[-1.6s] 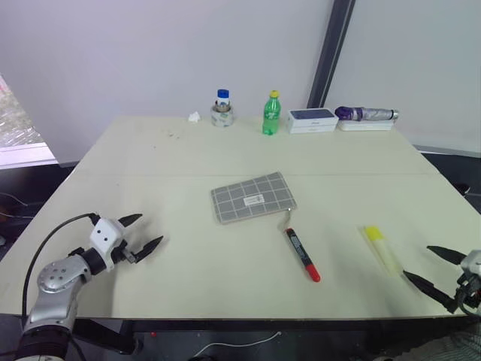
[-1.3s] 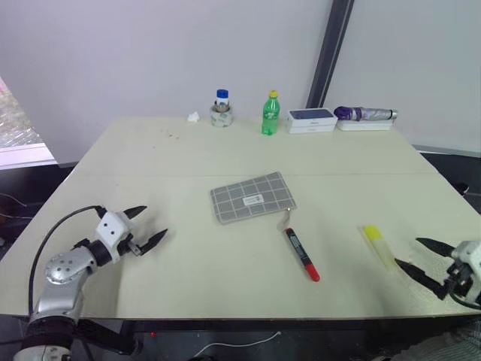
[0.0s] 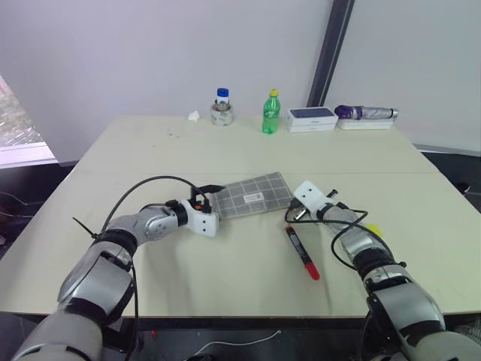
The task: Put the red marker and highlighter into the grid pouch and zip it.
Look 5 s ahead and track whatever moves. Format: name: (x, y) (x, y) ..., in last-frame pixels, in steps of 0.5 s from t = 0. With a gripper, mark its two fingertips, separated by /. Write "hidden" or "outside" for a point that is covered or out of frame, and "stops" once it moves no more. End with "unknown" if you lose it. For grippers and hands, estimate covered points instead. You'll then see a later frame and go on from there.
red and black marker: (302, 255) (302, 255) (302, 255) (302, 255) (302, 255) (302, 255) (302, 255) hidden (304, 254) (306, 255) (303, 243)
left gripper: (225, 187)/(222, 216) (233, 202)/(229, 207) (229, 204)/(228, 210) (224, 201)/(224, 207) (224, 198)/(224, 205) (227, 202)/(227, 208) (230, 206)/(229, 212) stops
right gripper: (288, 208)/(301, 196) (288, 209)/(300, 197) (296, 194)/(320, 179) (283, 202)/(309, 193) (274, 205)/(291, 201) (259, 206)/(264, 204) (235, 217)/(240, 213) (222, 234)/(226, 229) (280, 230)/(304, 212) (292, 264)/(318, 251) (297, 252)/(311, 245)

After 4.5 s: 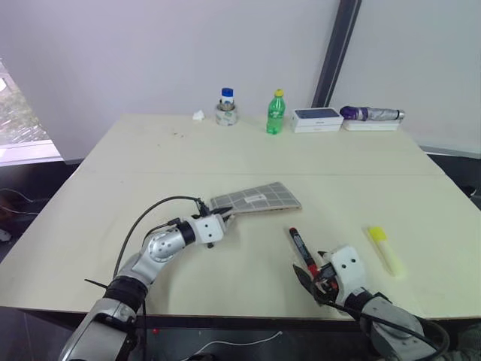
gray grid pouch: (256, 199) (256, 198) (256, 196) (256, 196) (255, 196) (264, 204) (273, 213) (273, 214) (273, 215) (280, 218) (282, 219)
red and black marker: (306, 255) (303, 243) (300, 227) (301, 227) (297, 225) (281, 220) (274, 221) hidden hidden hidden hidden
yellow highlighter: (387, 251) (387, 251) (387, 251) (387, 251) (387, 251) (387, 251) hidden hidden (387, 251) (387, 251) (359, 235)
left gripper: (233, 208)/(232, 214) (234, 206)/(232, 213) (234, 203)/(232, 211) (235, 203)/(234, 211) (235, 207)/(233, 214) (243, 210)/(240, 217) (250, 218)/(246, 226) (249, 218)/(245, 226) (247, 219)/(244, 226) (253, 219)/(250, 226) (253, 218)/(250, 226)
right gripper: (292, 264)/(318, 251) (297, 252)/(311, 245) (300, 232)/(308, 228) (302, 234)/(310, 229) (298, 232)/(306, 226) (283, 225)/(290, 218) (271, 223)/(280, 218) (309, 234)/(330, 227) (348, 245)/(379, 236) (375, 260)/(397, 259) (357, 247)/(373, 241)

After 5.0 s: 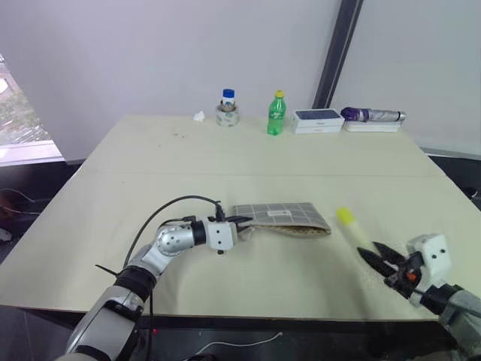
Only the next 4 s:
gray grid pouch: (282, 219) (282, 219) (291, 228) (295, 233) (294, 229) (292, 223) (290, 217) (287, 217) (277, 219)
yellow highlighter: (359, 235) (331, 248) (306, 244) (292, 241) hidden hidden hidden hidden hidden
left gripper: (253, 218)/(250, 226) (255, 219)/(252, 226) (265, 228)/(260, 235) (268, 231)/(262, 238) (264, 226)/(259, 234) (263, 220)/(258, 228) (262, 214)/(258, 222) (259, 215)/(255, 222) (247, 215)/(243, 223)
right gripper: (357, 247)/(373, 241) (333, 261)/(345, 251) (309, 254)/(318, 243) (300, 263)/(309, 241) (297, 287)/(309, 252) (274, 277)/(290, 250) (248, 242)/(265, 229) (268, 236)/(274, 234) (328, 247)/(333, 244)

